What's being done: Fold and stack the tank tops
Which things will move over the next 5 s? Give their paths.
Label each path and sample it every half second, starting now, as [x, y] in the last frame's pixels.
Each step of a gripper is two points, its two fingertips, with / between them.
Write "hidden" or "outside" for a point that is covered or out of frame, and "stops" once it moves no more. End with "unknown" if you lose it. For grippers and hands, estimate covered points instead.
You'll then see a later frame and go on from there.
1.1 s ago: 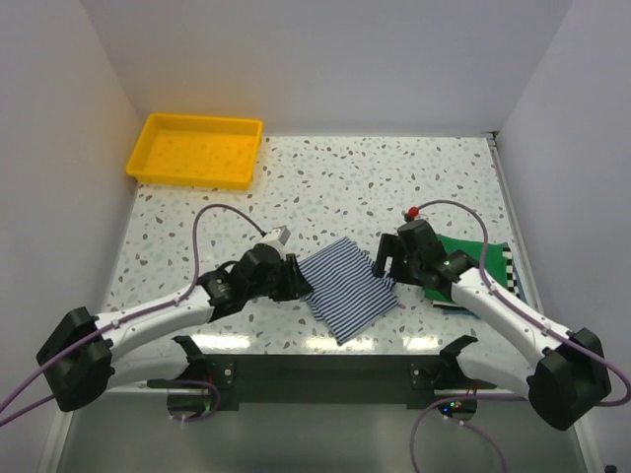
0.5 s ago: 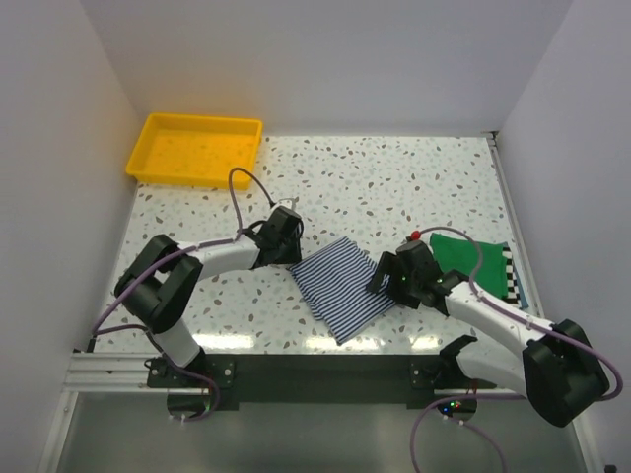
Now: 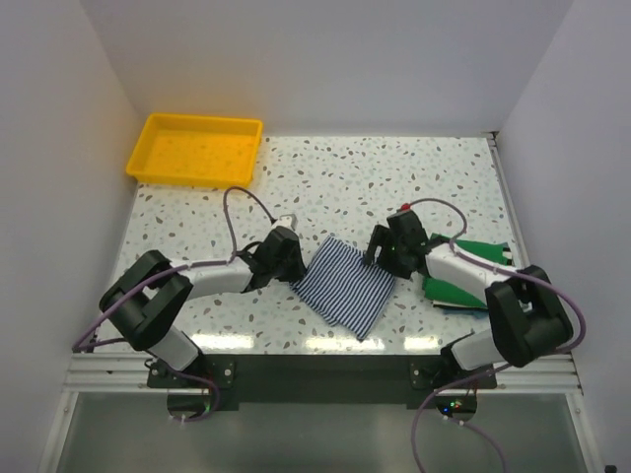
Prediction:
blue-and-white striped tank top: [346, 286] [351, 287] [351, 287] [346, 280] [349, 278] [374, 280] [401, 270] [434, 261] [452, 260] [458, 270] [458, 272]
robot's left gripper: [302, 271]/[306, 271] [300, 281]/[304, 281] [303, 282]/[306, 282] [311, 283]/[313, 283] [311, 285]/[315, 285] [295, 260]/[305, 260] [288, 264]/[298, 264] [291, 268]/[300, 269] [294, 273]/[302, 275] [296, 278]/[304, 280] [297, 278]/[305, 280]
robot's right gripper: [362, 262]/[386, 271] [375, 247]/[405, 257] [368, 291]/[397, 300] [356, 279]/[375, 285] [365, 280]/[367, 281] [391, 275]/[393, 275] [416, 258]/[418, 258] [444, 246]/[446, 246] [470, 250]/[472, 250] [466, 254]/[502, 269] [451, 241]/[486, 259]

